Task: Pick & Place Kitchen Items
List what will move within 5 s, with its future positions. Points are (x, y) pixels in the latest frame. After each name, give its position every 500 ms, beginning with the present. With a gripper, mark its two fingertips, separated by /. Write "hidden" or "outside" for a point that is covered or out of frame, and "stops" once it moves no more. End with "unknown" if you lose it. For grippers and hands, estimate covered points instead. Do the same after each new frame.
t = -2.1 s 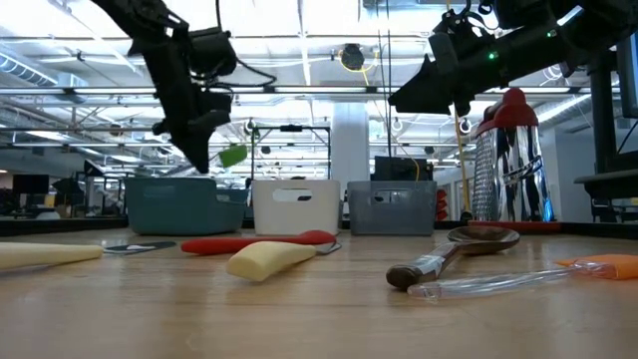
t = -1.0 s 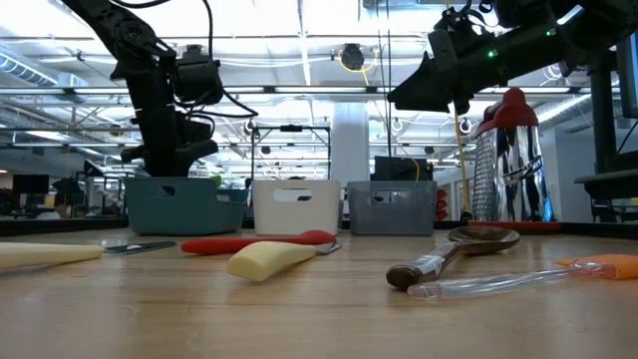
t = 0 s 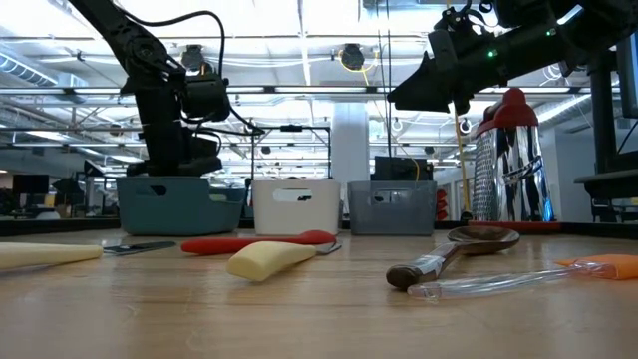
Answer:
orange brush with clear handle: (538, 276) (538, 276) (538, 276) (538, 276) (538, 276) (538, 276) (531, 269) (520, 258) (499, 240) (440, 196) (402, 182)
robot's left gripper: (185, 219)/(187, 219) (184, 218)/(186, 219) (188, 216)/(198, 216) (194, 214)/(205, 214) (194, 214)/(206, 214) (194, 213)/(206, 214) (195, 213)/(207, 214) (196, 213)/(208, 213) (227, 201)/(239, 198) (264, 180)/(273, 174) (296, 145)/(302, 135)
robot's right gripper: (391, 97)/(399, 103) (392, 100)/(400, 106) (395, 92)/(394, 103) (460, 88)/(437, 110) (558, 153)/(514, 180) outside/(573, 250) outside/(581, 270) outside/(611, 323) (579, 294)/(566, 291) (492, 223)/(485, 222) (428, 181)/(425, 181)

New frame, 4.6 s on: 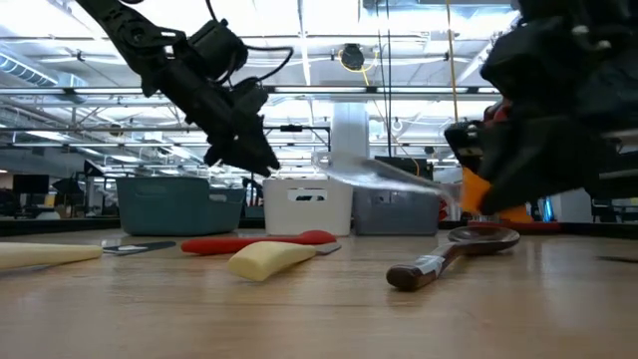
orange brush with clear handle: (429, 187) (395, 181) (366, 170) (356, 146) (354, 141) (353, 139) (336, 135) (310, 128) (284, 121) (245, 141) (201, 169)
robot's left gripper: (272, 174)/(280, 167) (299, 141)/(304, 131) (306, 126)/(307, 118) (305, 126)/(307, 121) (313, 111)/(313, 107) (312, 111)/(313, 109) (312, 111)/(312, 111) (300, 121)/(300, 121) (264, 96)/(264, 96) (216, 93)/(217, 93) (191, 143)/(191, 143)
robot's right gripper: (475, 204)/(470, 203) (420, 183)/(418, 183) (397, 186)/(396, 185) (376, 158)/(375, 158) (373, 153)/(373, 153) stops

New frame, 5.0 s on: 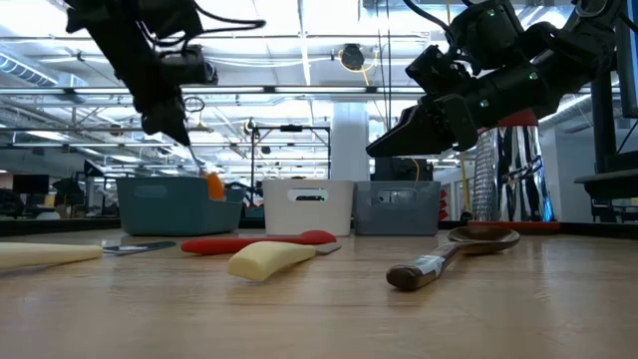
robot's left gripper: (191, 143)/(191, 143) (188, 175)/(188, 176) (179, 182)/(179, 183) (181, 180)/(181, 188) (186, 181)/(187, 189) (219, 159)/(224, 163) (249, 141)/(259, 130) (250, 135)/(262, 120) (269, 195)/(284, 181) (257, 249)/(271, 242) (246, 260)/(250, 260)

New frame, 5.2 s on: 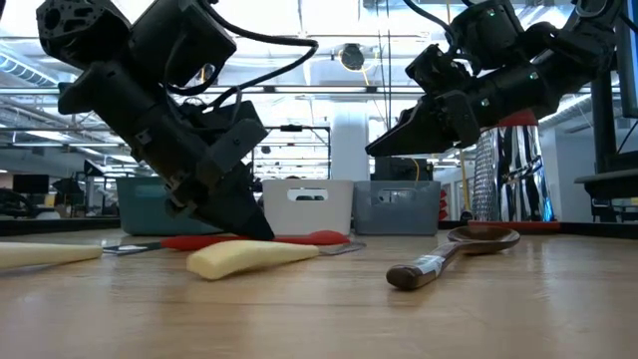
red silicone spoon: (255, 240) (259, 240) (260, 239) (260, 239) (259, 227) (267, 162) (284, 150) (279, 162) (279, 173) (281, 183) (282, 195)
robot's left gripper: (249, 259)/(250, 259) (268, 237)/(268, 237) (251, 247)/(257, 248) (228, 283)/(232, 286) (244, 249)/(247, 249) (272, 155)/(275, 154) (289, 150)/(291, 148) (282, 166)/(286, 164) (301, 151)/(304, 149) (300, 189)/(304, 188) (294, 201)/(300, 200)

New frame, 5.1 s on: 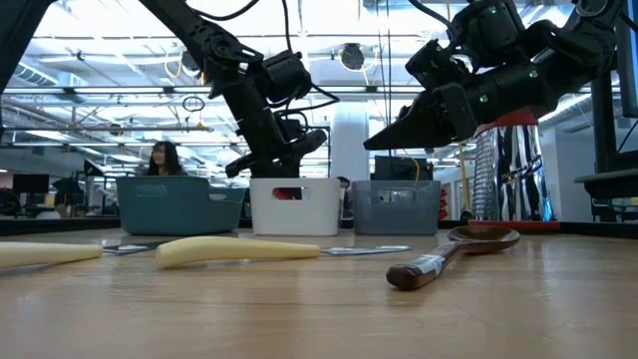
robot's left gripper: (294, 201)/(301, 199) (295, 197)/(305, 195) (304, 147)/(312, 145) (302, 112)/(309, 109) (263, 116)/(269, 113) (232, 124)/(239, 122) (201, 108)/(207, 105) (162, 112)/(168, 108) (91, 131)/(101, 125) outside outside
robot's right gripper: (371, 145)/(369, 146) (373, 150)/(371, 149) (372, 149)/(371, 151) (378, 160)/(376, 160) stops

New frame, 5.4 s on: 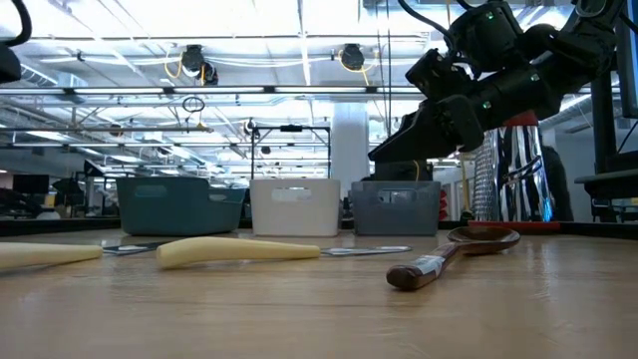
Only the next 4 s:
green silicone spoon: hidden hidden hidden hidden (18, 228) (80, 200) (157, 165) (219, 145) (270, 136)
robot's left gripper: outside outside outside outside outside (53, 228)/(55, 227) (167, 180)/(168, 180) (244, 123)/(245, 122) (290, 118)/(291, 117)
robot's right gripper: (376, 157)/(374, 156) (374, 152)/(371, 151) (374, 152)/(371, 151) (374, 152)/(371, 151) (374, 152)/(371, 151) (373, 151)/(371, 150) (373, 151)/(371, 150) (373, 151)/(371, 150) (368, 139)/(366, 139)

